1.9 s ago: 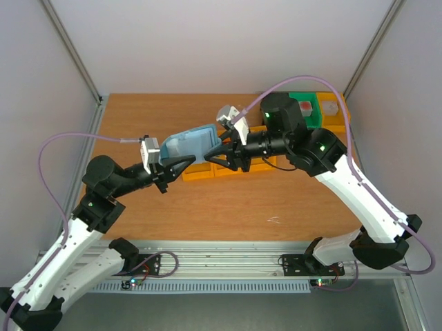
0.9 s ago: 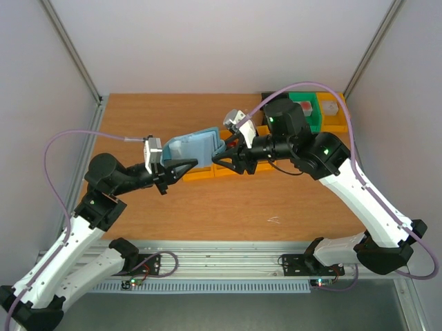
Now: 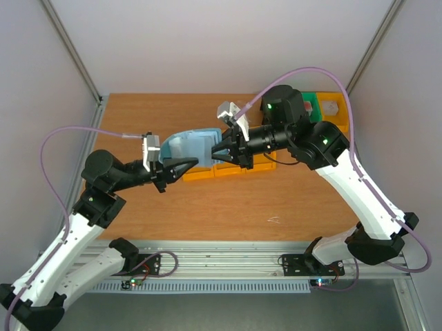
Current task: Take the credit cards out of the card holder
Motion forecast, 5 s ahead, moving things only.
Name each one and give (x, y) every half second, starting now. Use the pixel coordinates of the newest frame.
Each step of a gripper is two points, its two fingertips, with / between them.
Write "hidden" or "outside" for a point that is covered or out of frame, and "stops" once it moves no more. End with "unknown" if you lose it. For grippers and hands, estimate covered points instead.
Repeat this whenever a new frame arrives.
blue card holder: (192, 147) (184, 139) (183, 140) (189, 149) (193, 154) (192, 150) (202, 143) (207, 148) (202, 163) (204, 176) (205, 178)
blue credit card: hidden hidden hidden hidden hidden hidden (211, 142) (203, 151) (189, 167) (191, 183) (193, 186)
robot's left gripper: (196, 155)/(197, 160) (180, 132)/(199, 154) (176, 138)/(186, 146) (186, 151)/(186, 151) (187, 153)/(187, 153) (187, 153)/(187, 153) (167, 138)/(182, 146) (174, 144)/(194, 158) (167, 146)/(187, 159) (180, 161)/(190, 189) (187, 187)/(187, 189)
robot's right gripper: (206, 154)/(206, 151) (194, 144)/(195, 141) (191, 150)/(192, 148) (209, 157)/(212, 145) (211, 162)/(214, 143) (206, 153)/(207, 147) (223, 137)/(225, 135) (212, 144)/(213, 143) (210, 164)/(210, 162) (216, 181)/(216, 179) (220, 182)/(220, 179)

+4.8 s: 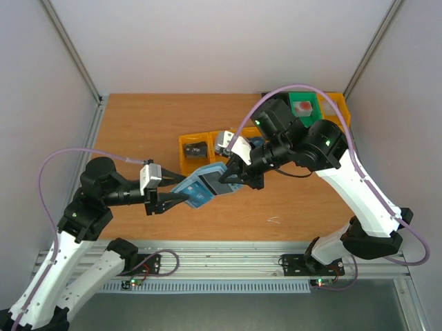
blue card holder: (207, 183) (200, 168) (177, 149) (191, 154) (201, 158) (202, 160) (201, 165) stops
blue credit card: (195, 193) (190, 176) hidden hidden (201, 174) (202, 175) stops
robot's left gripper: (186, 178)/(188, 195) (184, 173)/(184, 173) (166, 160)/(166, 160) (186, 166)/(186, 166) (190, 173)/(190, 174) (190, 173)/(190, 174) (190, 174)/(191, 179) stops
robot's right gripper: (220, 181)/(220, 179) (225, 173)/(225, 158) (191, 192)/(190, 181) (197, 166)/(197, 158) (203, 167)/(202, 159) (203, 169)/(203, 169) (205, 170)/(205, 170) (206, 170)/(206, 170) (207, 169)/(207, 169) (207, 169)/(207, 166) (209, 168)/(208, 165)

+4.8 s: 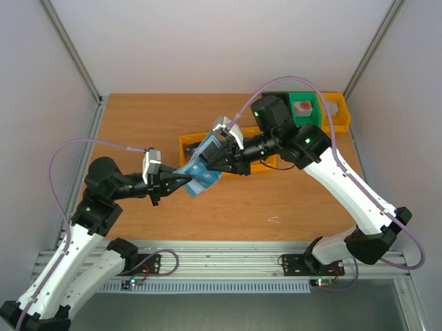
blue card holder: (202, 165) (202, 165) (203, 168) (205, 173) (218, 196) (222, 208) stops
blue credit card: (205, 174) (207, 172) (215, 164) (228, 153) (238, 161) (240, 163) (218, 183) (212, 196) (203, 174) (187, 135) (164, 110)
robot's left gripper: (191, 177)/(191, 177) (191, 177)/(191, 178) (192, 177)/(192, 178) (196, 177)/(196, 177) (212, 202)/(212, 202) (201, 195)/(212, 205) (196, 181)/(200, 206) (199, 194)/(199, 205) (203, 189)/(203, 189) (176, 133)/(176, 133) (156, 115)/(156, 115)
robot's right gripper: (208, 168)/(208, 164) (208, 170)/(208, 166) (212, 170)/(212, 170) (232, 151)/(232, 151) (244, 158)/(244, 158) (245, 161)/(245, 161) (220, 175)/(220, 175) (211, 196)/(211, 196) (211, 190)/(211, 189) (210, 161)/(206, 139) (182, 120)/(178, 112)

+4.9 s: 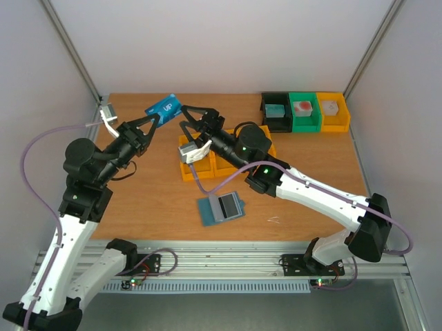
blue credit card: (164, 110) (166, 110) (178, 114) (234, 136) (254, 143) (254, 142) (254, 142) hidden hidden (254, 141) (254, 141)
robot's left gripper: (156, 116)/(156, 116) (158, 114)/(158, 114) (157, 114)/(157, 114) (149, 151)/(160, 139) (129, 184)/(143, 167) (124, 182)/(140, 167) (120, 187)/(136, 171) (120, 189)/(136, 172) (120, 189)/(136, 172) (119, 186)/(135, 169) (121, 176)/(137, 162)
robot's right gripper: (182, 121)/(178, 114) (174, 119)/(170, 113) (166, 113)/(166, 113) (221, 103)/(221, 103) (264, 136)/(264, 136) (261, 133)/(261, 133) (257, 131)/(257, 131) (253, 140)/(253, 140) (252, 140)/(249, 132) (258, 143)/(250, 122) (247, 114)/(262, 93)

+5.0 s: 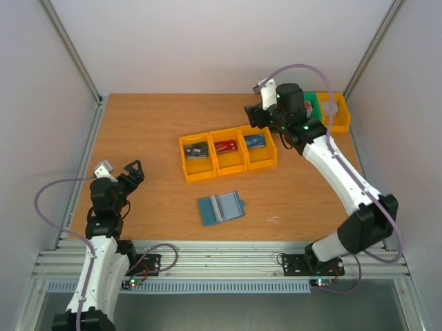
blue card holder: (221, 208) (221, 208) (222, 208) (211, 209) (213, 196) (192, 136) (189, 130) (189, 128) (188, 131) (185, 133) (184, 129)
robot's left gripper: (124, 175)/(139, 162) (182, 185)/(198, 189) (192, 202)/(209, 203) (201, 204)/(212, 204) (210, 193)/(210, 193) (181, 133)/(181, 133) (174, 125)/(174, 125) (177, 124)/(177, 125) (179, 127)/(179, 127) (176, 132)/(177, 133) (176, 129)/(178, 132)
robot's right gripper: (245, 113)/(262, 95) (219, 200)/(233, 189) (228, 215)/(238, 209) (219, 217)/(227, 214) (232, 180)/(241, 175) (237, 140)/(241, 116) (220, 152)/(220, 123) (218, 136)/(220, 122) (206, 145)/(209, 122) (191, 142)/(196, 123) (190, 132)/(190, 131)

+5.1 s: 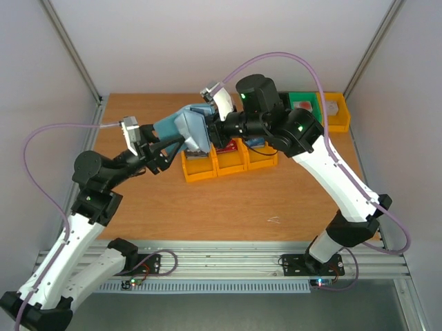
blue card holder: (184, 128) (180, 128) (189, 129) (194, 134) (192, 139) (193, 140) (200, 134) (194, 140) (189, 145) (185, 149) (184, 148)
robot's left gripper: (173, 123)/(182, 137) (179, 120)/(197, 140) (177, 130)/(182, 136) (173, 132)/(180, 142) (188, 143)/(188, 144) (186, 146)/(187, 147) (159, 132)/(175, 139) (193, 148)/(197, 152) (186, 150)/(190, 156) (181, 146)/(185, 154) (188, 152)/(188, 152)
robot's right gripper: (192, 130)/(193, 128) (190, 130)/(191, 129) (196, 131)/(197, 130) (202, 137)/(203, 136) (200, 147)/(200, 143) (214, 148)/(214, 141) (223, 135)/(224, 134) (206, 149)/(207, 148) (198, 158)/(198, 157) stops

